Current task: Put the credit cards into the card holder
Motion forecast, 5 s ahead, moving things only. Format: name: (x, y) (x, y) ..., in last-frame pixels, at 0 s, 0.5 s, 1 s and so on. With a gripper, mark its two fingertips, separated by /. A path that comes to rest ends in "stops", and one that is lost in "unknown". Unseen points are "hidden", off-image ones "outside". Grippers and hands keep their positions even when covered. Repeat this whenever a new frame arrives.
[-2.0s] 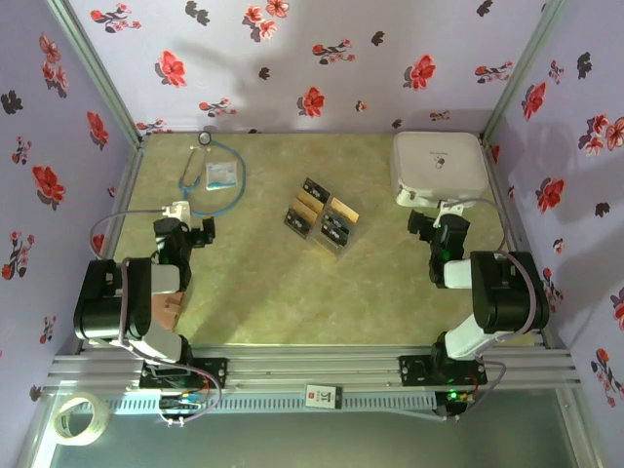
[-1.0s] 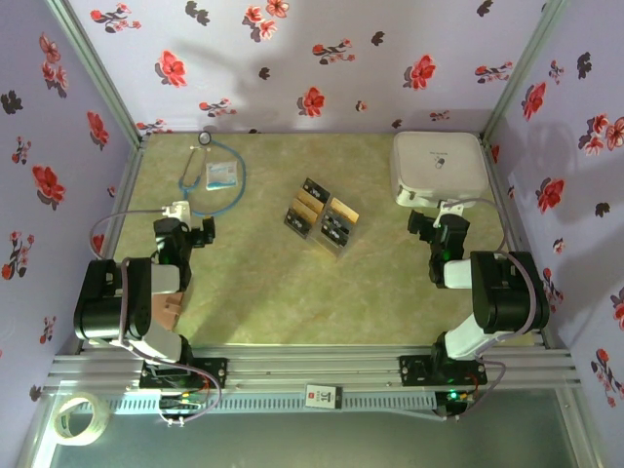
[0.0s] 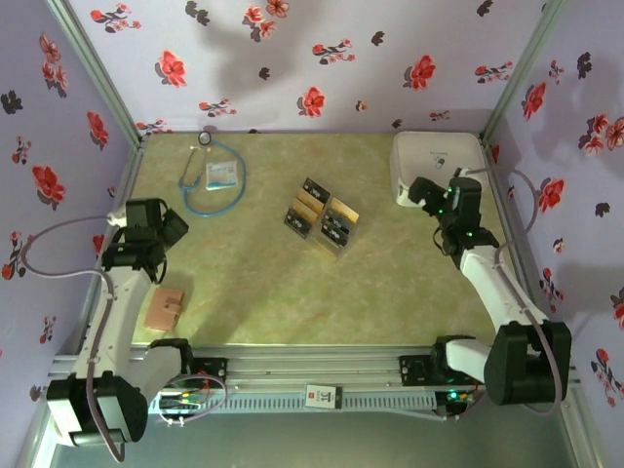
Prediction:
pink leather card holder: (164, 308) (164, 308) (164, 308) (164, 308) (167, 305) (184, 285) (188, 276) stops
clear stand with black and gold cards: (321, 217) (321, 217) (321, 217) (321, 217) (321, 217) (321, 217) (321, 217) (321, 217) (321, 217) (340, 207) (349, 202)
robot's left gripper: (142, 249)/(171, 222) (147, 305)/(174, 276) (152, 321)/(176, 291) (156, 321)/(178, 291) (162, 311)/(185, 283) (194, 277)/(221, 256) (213, 237)/(242, 218) (157, 271)/(179, 242) (157, 276)/(179, 247) (162, 274)/(185, 246) (169, 277)/(193, 251)
robot's right gripper: (420, 184)/(450, 201) (349, 214)/(382, 216) (331, 228)/(365, 226) (333, 227)/(367, 223) (335, 225)/(369, 220) (349, 224)/(384, 222) (351, 225)/(385, 224) (287, 243)/(315, 235) (266, 250)/(292, 241) (286, 232)/(313, 224) (283, 226)/(310, 218)

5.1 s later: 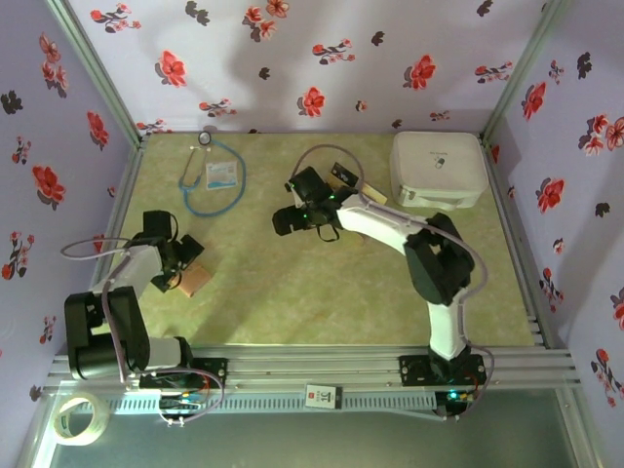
pink leather card holder: (189, 276) (215, 268) (255, 252) (255, 252) (255, 252) (255, 252) (255, 252) (256, 251) (257, 250) (259, 247) (260, 246)
robot's left gripper: (170, 278)/(194, 253) (198, 269)/(224, 248) (246, 243)/(272, 225) (218, 244)/(250, 229) (211, 255)/(240, 240) (230, 245)/(246, 230) (236, 247)/(249, 234) (238, 247)/(247, 236) (244, 240)/(250, 231) (252, 236)/(257, 229) (256, 237)/(257, 235)
robot's right gripper: (282, 224)/(308, 217) (300, 240)/(327, 234) (318, 244)/(347, 243) (307, 254)/(331, 258) (285, 254)/(301, 257) (274, 246)/(285, 248) (269, 251)/(277, 253) stops

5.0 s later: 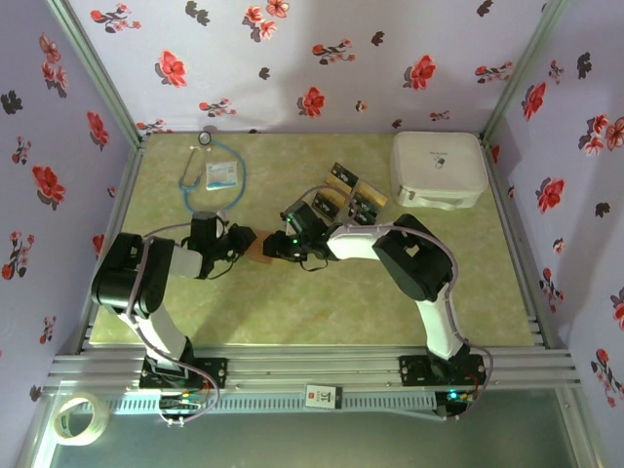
pink leather card holder: (260, 246) (256, 242) (257, 242) (281, 219) (280, 218) (279, 219) (280, 222) (282, 225) (281, 227) (283, 229) (288, 231)
robot's left gripper: (256, 237)/(257, 235) (254, 231)/(255, 229) (255, 228)/(256, 226) (279, 206)/(280, 204) (275, 205)/(277, 203) (274, 206)/(276, 205) (276, 213)/(277, 212) (277, 210)/(278, 209) (275, 214)/(276, 213) (275, 214)/(277, 213) (283, 218)/(284, 217)
robot's right gripper: (265, 252)/(275, 254) (277, 244)/(295, 245) (294, 239)/(317, 239) (301, 222)/(327, 223) (294, 220)/(320, 220) (287, 219)/(311, 218) (327, 224)/(350, 227) (295, 222)/(315, 223) (284, 222)/(303, 223) (322, 228)/(343, 230) (304, 219)/(322, 225)

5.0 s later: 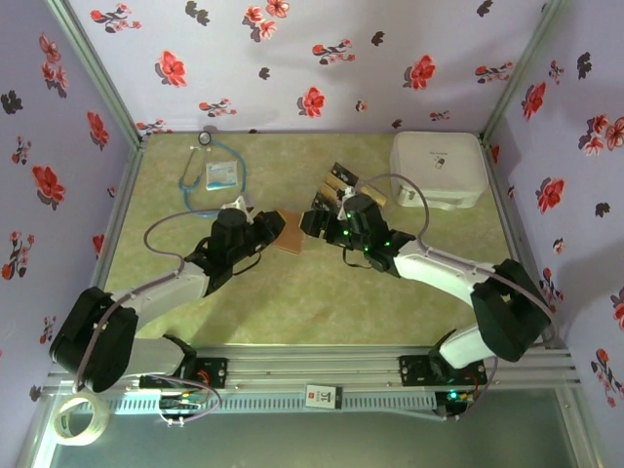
pink leather card holder: (288, 231) (291, 230) (289, 228) (287, 232) (290, 250) (292, 260) (299, 264) (307, 265) stops
robot's left gripper: (283, 218)/(284, 217) (285, 217)/(287, 216) (285, 214)/(286, 213) (279, 222)/(286, 214) (261, 237)/(275, 226) (257, 256)/(269, 248) (262, 254)/(277, 247) (273, 250)/(283, 245) (275, 246)/(289, 238) (277, 245)/(287, 240) (281, 248)/(282, 247)
robot's right gripper: (304, 219)/(322, 226) (309, 234)/(318, 238) (302, 230)/(307, 234) (301, 228)/(301, 228) (306, 236)/(306, 236) (317, 251)/(317, 251) (335, 265)/(335, 265) stops

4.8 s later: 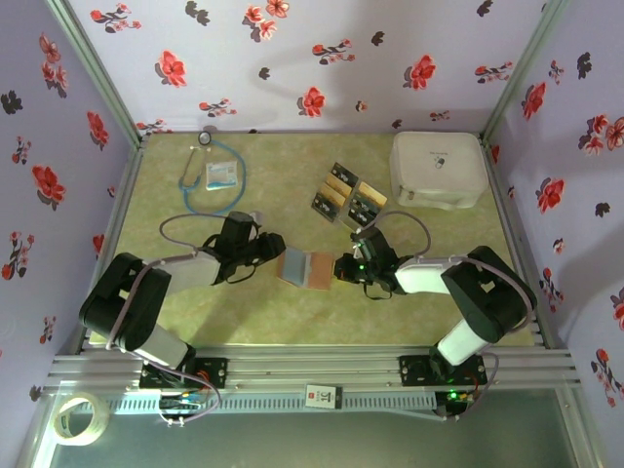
pink leather card holder: (305, 268) (304, 267) (303, 266) (301, 269) (296, 274) stops
robot's left gripper: (278, 247)/(285, 244) (282, 245)/(282, 245) (292, 243)/(292, 243) (276, 248)/(276, 248) (269, 255)/(272, 253) (257, 261)/(270, 259) (258, 247)/(275, 245) (279, 262)/(292, 258) (277, 270)/(286, 268) stops
robot's right gripper: (336, 269)/(336, 269) (334, 268)/(334, 268) (327, 264)/(327, 264) (322, 254)/(333, 255) (304, 260)/(314, 261) (307, 268)/(315, 269) (308, 268)/(316, 269) (308, 267)/(316, 268) (308, 267)/(316, 268) (306, 263)/(313, 264) (303, 263)/(310, 264)

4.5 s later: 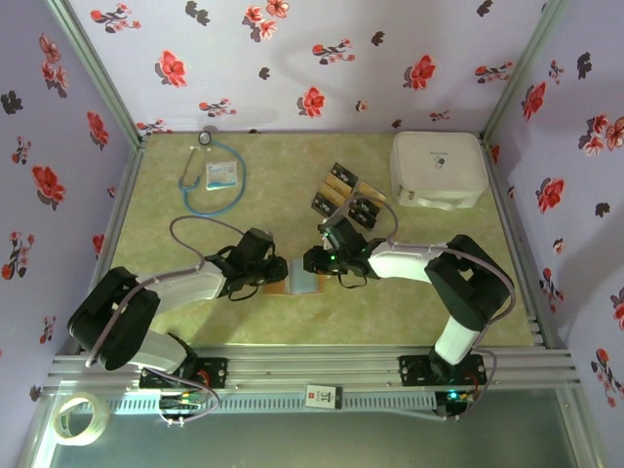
robot's left gripper: (276, 270)/(285, 268) (275, 272)/(283, 270) (273, 271)/(283, 270) (256, 261)/(269, 255) (245, 258)/(256, 251) (245, 259)/(258, 253) (261, 254)/(277, 252) (260, 264)/(277, 265) (256, 271)/(273, 273) (257, 266)/(277, 267) (240, 243)/(273, 241)
robot's right gripper: (306, 264)/(314, 264) (304, 264)/(311, 265) (295, 259)/(304, 261) (281, 263)/(292, 265) (275, 269)/(287, 271) (277, 261)/(289, 263) (322, 262)/(340, 263) (334, 270)/(344, 270) (346, 271)/(346, 271) (343, 267)/(353, 267) (339, 213)/(360, 211)

